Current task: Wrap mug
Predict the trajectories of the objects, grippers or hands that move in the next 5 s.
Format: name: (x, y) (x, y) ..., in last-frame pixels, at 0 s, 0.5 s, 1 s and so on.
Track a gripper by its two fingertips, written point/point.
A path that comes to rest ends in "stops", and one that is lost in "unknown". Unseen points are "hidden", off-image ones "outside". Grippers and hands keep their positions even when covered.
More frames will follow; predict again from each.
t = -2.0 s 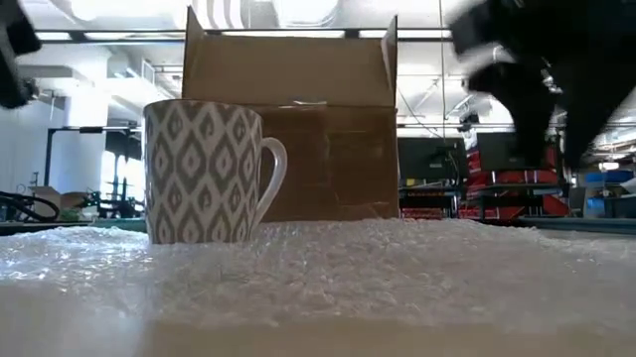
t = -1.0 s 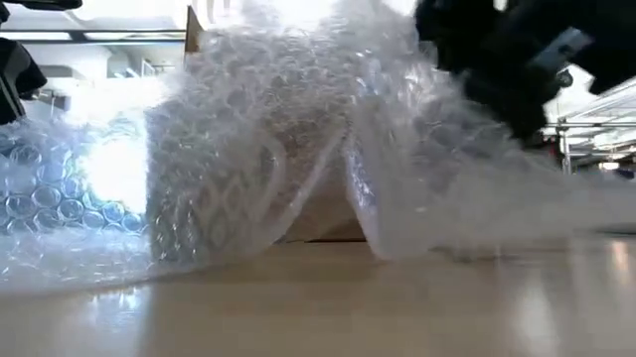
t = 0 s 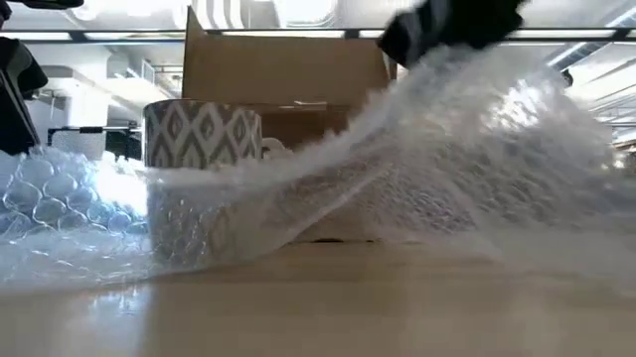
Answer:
clear bubble wrap sheet: (333, 193) (328, 218) (320, 252) (323, 265) (308, 243) (241, 147) (204, 162) (189, 171) (191, 178) (193, 178) (186, 174)
left gripper: (40, 149)/(20, 155) (43, 151)/(23, 159) (52, 146)/(34, 154) (68, 139)/(51, 147) (75, 135)/(58, 145) (78, 134)/(60, 144) outside (184, 55)/(164, 61) (177, 107)/(159, 111) (185, 103)/(167, 109) (193, 103)/(175, 109)
right gripper: (422, 91)/(435, 97) (445, 140)/(483, 134) (536, 186)/(588, 185) (570, 234)/(612, 240) (551, 202)/(566, 204) (376, 40)/(390, 44) (260, 68)/(271, 75) (211, 87)/(221, 95) (194, 77)/(204, 85) (340, 71)/(347, 75) (287, 113)/(298, 120)

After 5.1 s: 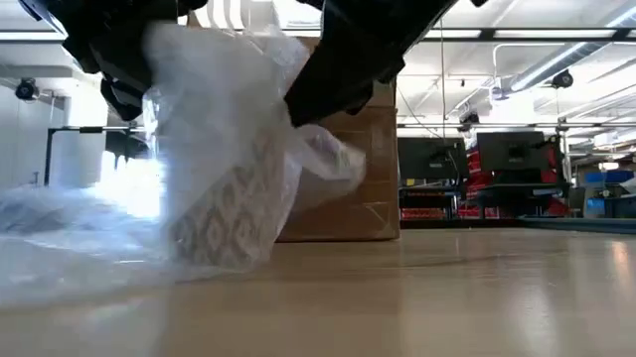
gray and white patterned mug: (221, 177) (201, 167) (203, 165) (212, 169) (220, 177) (217, 178) (221, 178) (217, 172) (204, 163) (221, 164) (226, 171)
clear bubble wrap sheet: (185, 174) (161, 149) (162, 146) (161, 144) (159, 145) (159, 146) (161, 148) (157, 148) (147, 147) (153, 146) (159, 142)
left gripper: (195, 103)/(177, 109) (149, 89)/(129, 99) (151, 87)/(131, 97) (163, 74)/(140, 82) (174, 55)/(148, 61) (173, 49)/(146, 55) (182, 73)/(154, 79) (174, 109)/(151, 117) (154, 107)/(132, 117) (170, 109)/(147, 119) (179, 113)/(153, 120)
right gripper: (276, 121)/(288, 129) (194, 69)/(204, 77) (188, 65)/(198, 73) (193, 81)/(203, 89) (206, 93)/(216, 101) (217, 102)/(226, 109) (223, 105)/(233, 112) (265, 83)/(275, 88) (323, 70)/(332, 75) (271, 77)/(282, 86) (250, 75)/(262, 84)

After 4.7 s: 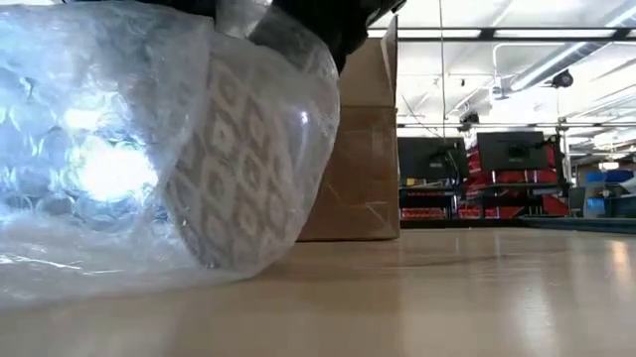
gray and white patterned mug: (231, 165) (224, 176) (226, 176) (212, 175) (201, 174) (197, 174) (193, 172) (190, 167) (187, 162) (185, 161) (184, 168)
clear bubble wrap sheet: (157, 145) (161, 141) (163, 142) (154, 143) (147, 145) (147, 145) (146, 145) (143, 144) (141, 143) (138, 143) (136, 143)
left gripper: (179, 111)/(155, 121) (179, 114)/(151, 119) (183, 109)/(157, 114) (166, 106)/(139, 111) (152, 104)/(124, 109) (149, 101)/(121, 106) (145, 98)/(117, 104) (140, 94)/(112, 100) (134, 90)/(107, 97) (133, 87)/(105, 94) (137, 87)/(109, 92)
right gripper: (235, 65)/(246, 75) (260, 81)/(272, 89) (266, 83)/(278, 91) (232, 83)/(243, 91) (204, 84)/(215, 92) (205, 86)/(216, 94) (216, 82)/(227, 90) (243, 69)/(253, 76) (270, 56)/(279, 63) (268, 55)/(277, 62) (222, 74)/(233, 82)

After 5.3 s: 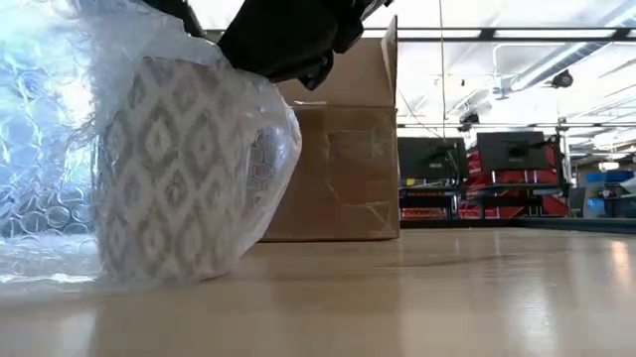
gray and white patterned mug: (184, 172) (165, 161) (146, 157) (127, 169) (127, 169) (127, 169) (127, 169) (127, 169) (125, 169) (122, 167) (120, 166)
clear bubble wrap sheet: (134, 144) (128, 144) (125, 143) (123, 146) stops
left gripper: (139, 87)/(111, 91) (118, 76)/(90, 80) (93, 66)/(63, 70) (97, 50)/(67, 44) (76, 36)/(46, 32) (45, 30)/(19, 29) (22, 30)/(2, 30) outside outside (72, 35)/(45, 30) (73, 47)/(44, 42)
right gripper: (194, 85)/(206, 93) (179, 78)/(191, 86) (190, 83)/(202, 91) (202, 89)/(214, 99) (204, 89)/(216, 99) (204, 89)/(216, 99) (204, 89)/(216, 99) (203, 90)/(215, 100) (201, 92)/(213, 102) (198, 93)/(210, 103) (230, 67)/(241, 75)

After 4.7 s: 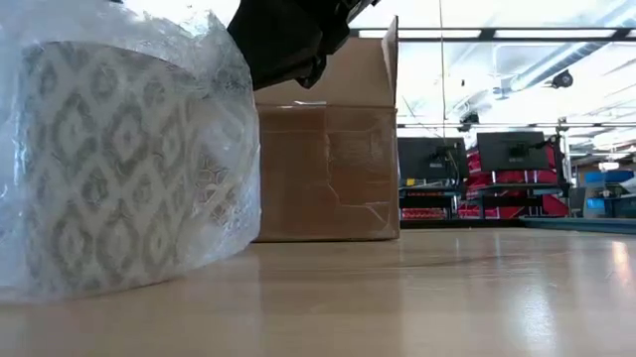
gray and white patterned mug: (120, 167) (119, 166) (108, 164) (105, 162) (104, 162) (103, 162) (110, 162) (116, 162) (117, 162) (110, 162) (103, 161)
left gripper: (72, 35)/(45, 30) (74, 55)/(44, 50) (69, 51)/(39, 46) (62, 35)/(32, 30) outside (72, 25)/(42, 20) (68, 37)/(38, 32) (66, 45)/(36, 40) (66, 45)/(36, 40) (58, 39)/(28, 34) (46, 30)/(16, 25)
right gripper: (197, 93)/(209, 103) (252, 50)/(262, 57) (201, 63)/(216, 74) (174, 73)/(192, 87) (174, 73)/(192, 87) (172, 73)/(190, 87) (172, 60)/(189, 74) (199, 74)/(214, 85) (190, 69)/(205, 79) (142, 37)/(159, 50) (151, 57)/(168, 71)

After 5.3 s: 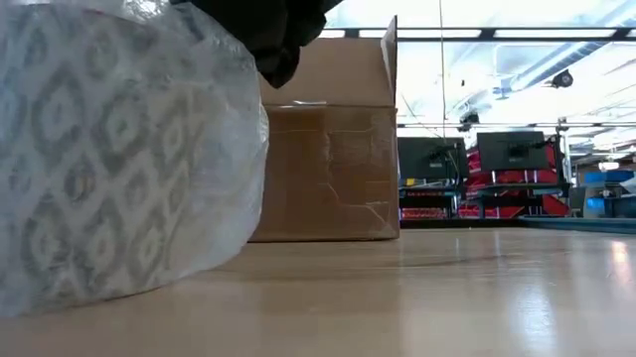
gray and white patterned mug: (108, 160) (115, 160) (121, 161) (122, 160) (126, 157) (131, 159) (129, 161) (119, 161) (109, 161) (106, 159) (115, 155)
right gripper: (157, 65)/(175, 79) (172, 49)/(188, 61) (179, 37)/(194, 47) (159, 46)/(175, 59) (166, 65)/(184, 79) (173, 61)/(191, 75) (173, 60)/(191, 74) (163, 60)/(181, 74) (153, 61)/(171, 75) (150, 62)/(168, 76) (164, 65)/(182, 79)

